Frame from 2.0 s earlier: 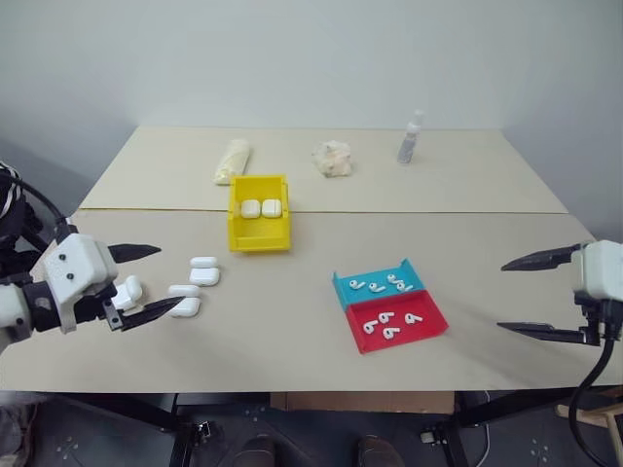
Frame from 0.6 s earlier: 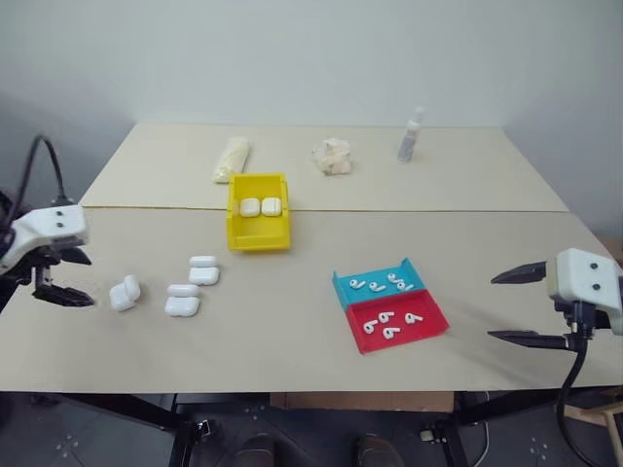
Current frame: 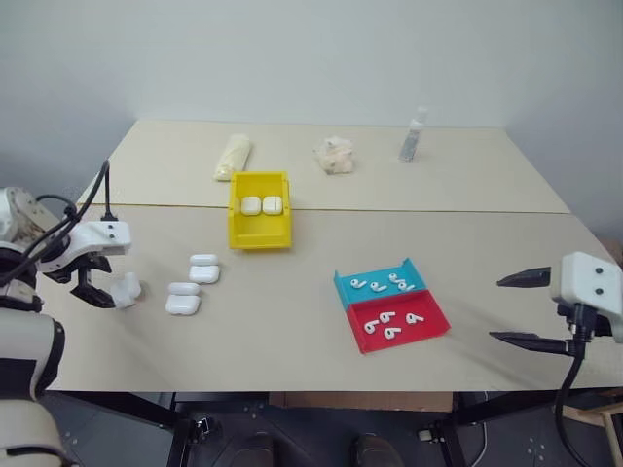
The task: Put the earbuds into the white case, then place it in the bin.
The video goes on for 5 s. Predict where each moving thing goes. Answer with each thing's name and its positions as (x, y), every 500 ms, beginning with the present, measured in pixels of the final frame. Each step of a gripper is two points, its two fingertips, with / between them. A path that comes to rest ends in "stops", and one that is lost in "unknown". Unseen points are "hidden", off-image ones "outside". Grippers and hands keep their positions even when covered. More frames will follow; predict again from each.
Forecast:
white earbud charging case: (125, 293) (125, 293) (125, 293) (126, 291) (127, 290) (154, 239) (259, 271) (274, 288) (277, 291) stops
left gripper: (112, 271)/(116, 306) (118, 275)/(121, 308) (123, 279)/(126, 313) (123, 279)/(127, 310) (124, 278)/(128, 306) (156, 227)/(162, 262) (259, 260)/(273, 293) (274, 276)/(286, 311) (277, 278)/(290, 313) stops
right gripper: (496, 283)/(489, 334) (500, 287)/(491, 337) (500, 286)/(490, 337) (501, 289)/(491, 338) (502, 291)/(492, 340) (512, 270)/(510, 326) (434, 278)/(450, 327) (416, 289)/(425, 328) (410, 303)/(416, 326) (409, 308)/(413, 325) (408, 311)/(412, 325)

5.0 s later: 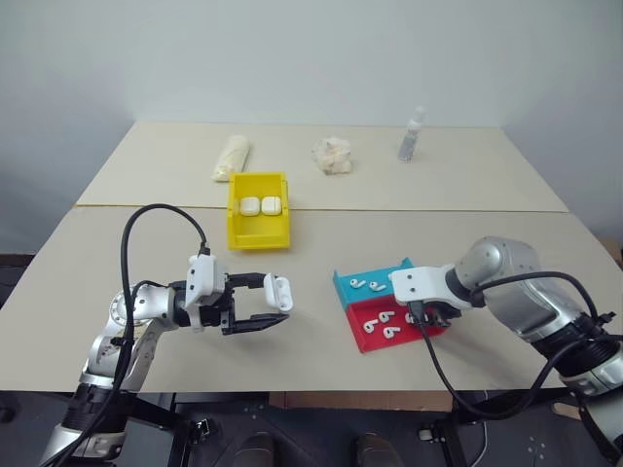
white earbud charging case: (277, 293) (277, 294) (277, 295) (306, 303) (322, 296) (320, 289) (320, 289) (319, 291) (278, 310) (275, 315) (274, 321)
white earbud: (413, 318) (413, 318) (413, 318) (393, 231) (360, 234) (332, 270) (327, 271) (325, 278) (282, 299) (279, 305) (277, 311)
left gripper: (277, 280)/(290, 316) (277, 281)/(290, 317) (277, 282)/(289, 318) (307, 286)/(318, 331) (322, 276)/(334, 325) (320, 270)/(333, 318) (320, 270)/(333, 318) (319, 271)/(331, 318) (279, 294)/(286, 333) (275, 300)/(282, 336) (273, 306)/(281, 342)
right gripper: (408, 311)/(412, 325) (408, 312)/(411, 324) (408, 313)/(410, 323) (386, 225)/(384, 238) (349, 228)/(351, 247) (325, 262)/(326, 280) (319, 263)/(321, 282) (321, 266)/(324, 289) (356, 249)/(359, 268) (350, 256)/(357, 272) (348, 273)/(353, 287)

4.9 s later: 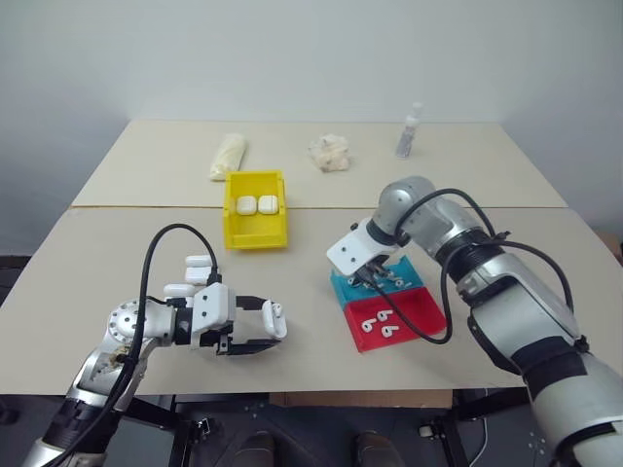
white earbud charging case: (274, 320) (273, 323) (273, 325) (280, 315) (293, 296) (317, 282) (333, 276) stops
white earbud: (277, 310) (275, 313) (275, 316) (284, 305) (297, 286) (321, 271) (338, 265) stops
white earbud: (356, 284) hidden hidden hidden (367, 216) (369, 230) (359, 256) (350, 269) (342, 279) (339, 285) (342, 286)
left gripper: (274, 306)/(281, 341) (272, 308)/(279, 344) (272, 311)/(279, 346) (279, 300)/(288, 336) (292, 280)/(303, 319) (316, 265)/(327, 308) (332, 259)/(344, 305) (333, 259)/(345, 307) (333, 260)/(346, 308) (330, 261)/(343, 307) (333, 260)/(344, 303)
right gripper: (349, 272)/(353, 286) (348, 277)/(352, 289) (347, 280)/(351, 290) (353, 257)/(355, 268) (365, 218)/(363, 231) (369, 223)/(363, 239) (359, 249)/(351, 267) (351, 261)/(344, 278) (344, 271)/(337, 289) (343, 277)/(337, 297) (344, 266)/(342, 277)

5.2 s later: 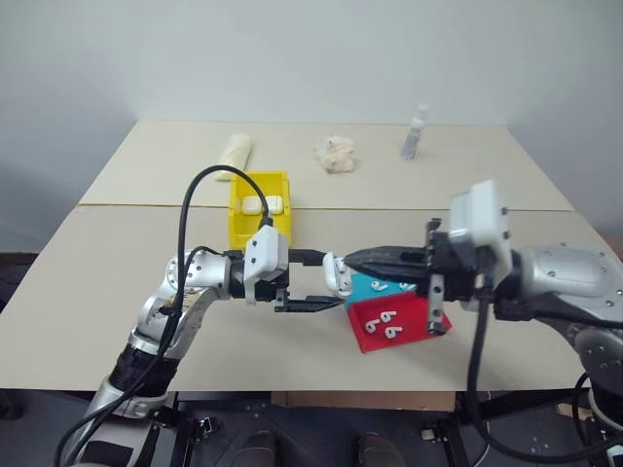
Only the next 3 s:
white earbud charging case: (338, 275) (344, 271) (344, 271) (347, 272) (321, 227) (278, 175) (273, 215)
left gripper: (336, 259)/(346, 301) (344, 255)/(356, 294) (344, 255)/(356, 293) (345, 257)/(355, 294) (314, 213)/(331, 244) (267, 157)/(297, 173) (265, 174)/(299, 186)
right gripper: (344, 257)/(344, 262) (320, 273)/(319, 276) (319, 275)/(319, 278) (336, 265)/(335, 268) (356, 246)/(356, 249) (374, 249)/(374, 252) (390, 264)/(390, 267)

